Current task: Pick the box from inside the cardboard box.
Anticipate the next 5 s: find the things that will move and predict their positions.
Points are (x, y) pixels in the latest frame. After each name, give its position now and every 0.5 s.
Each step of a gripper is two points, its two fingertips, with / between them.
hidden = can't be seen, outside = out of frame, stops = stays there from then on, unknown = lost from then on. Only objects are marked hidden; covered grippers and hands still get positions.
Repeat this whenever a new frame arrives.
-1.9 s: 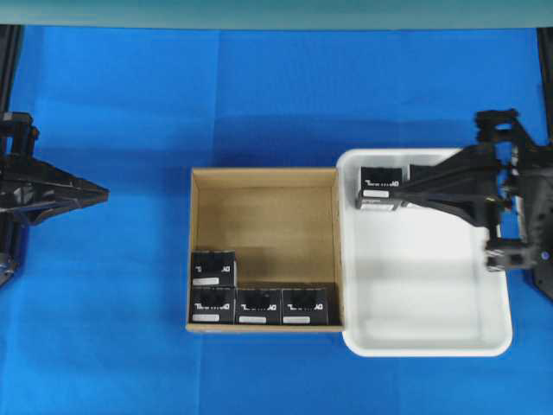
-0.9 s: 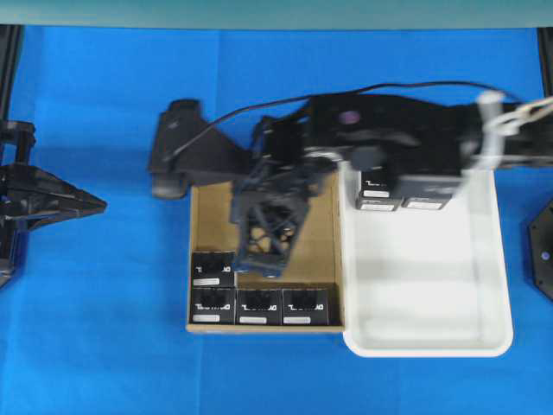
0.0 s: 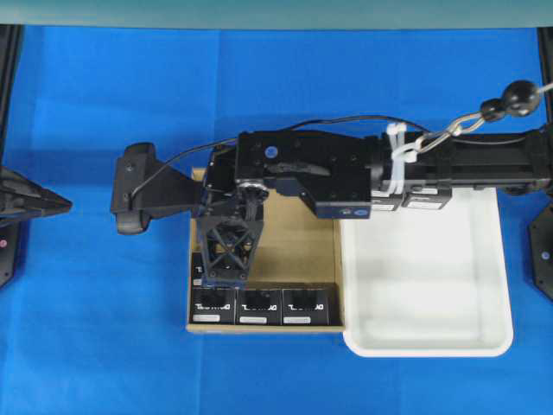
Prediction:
small black box with white label: (213, 269) (213, 269) (213, 269) (213, 269) (215, 263) (215, 240) (215, 227) stops
right gripper: (210, 271)/(215, 218) (206, 287)/(210, 231) (207, 290)/(211, 240) (210, 290)/(212, 247) (212, 280)/(214, 244) (212, 256)/(215, 222) (214, 247)/(217, 205) (203, 216)/(208, 170) (201, 161)/(206, 104) (208, 195)/(213, 140) (212, 228)/(215, 176)

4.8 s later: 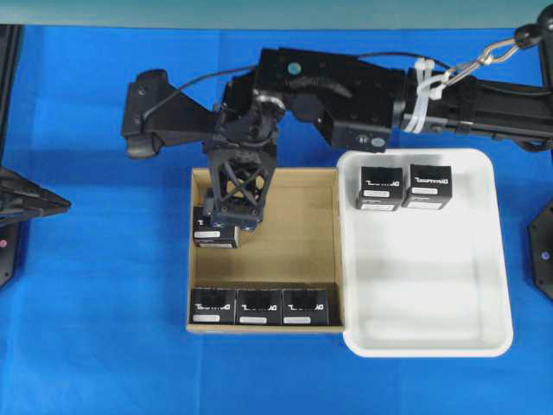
small black box with white label: (215, 227) (215, 227) (215, 227) (215, 227) (215, 227) (215, 228) (215, 229) (219, 190) (259, 148) (325, 105) (384, 166)
right gripper: (213, 214)/(217, 162) (210, 248)/(213, 197) (210, 253)/(213, 201) (212, 253)/(215, 203) (215, 253)/(217, 205) (215, 248)/(217, 208) (216, 247)/(217, 212) (221, 209)/(222, 171) (262, 168)/(264, 127) (332, 127)/(335, 82) (391, 187)/(394, 145)

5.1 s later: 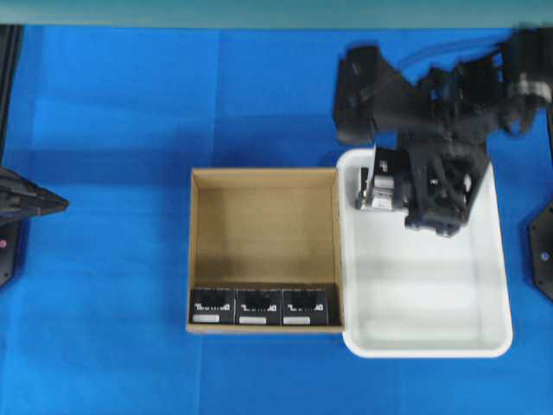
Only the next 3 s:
small black box with white label: (396, 179) (397, 230) (385, 239) (384, 236) (383, 234) stops
right gripper: (403, 199)/(405, 158) (402, 247)/(405, 212) (389, 257)/(391, 221) (388, 257)/(390, 217) (387, 257)/(390, 213) (387, 249)/(390, 201) (389, 218)/(392, 167)

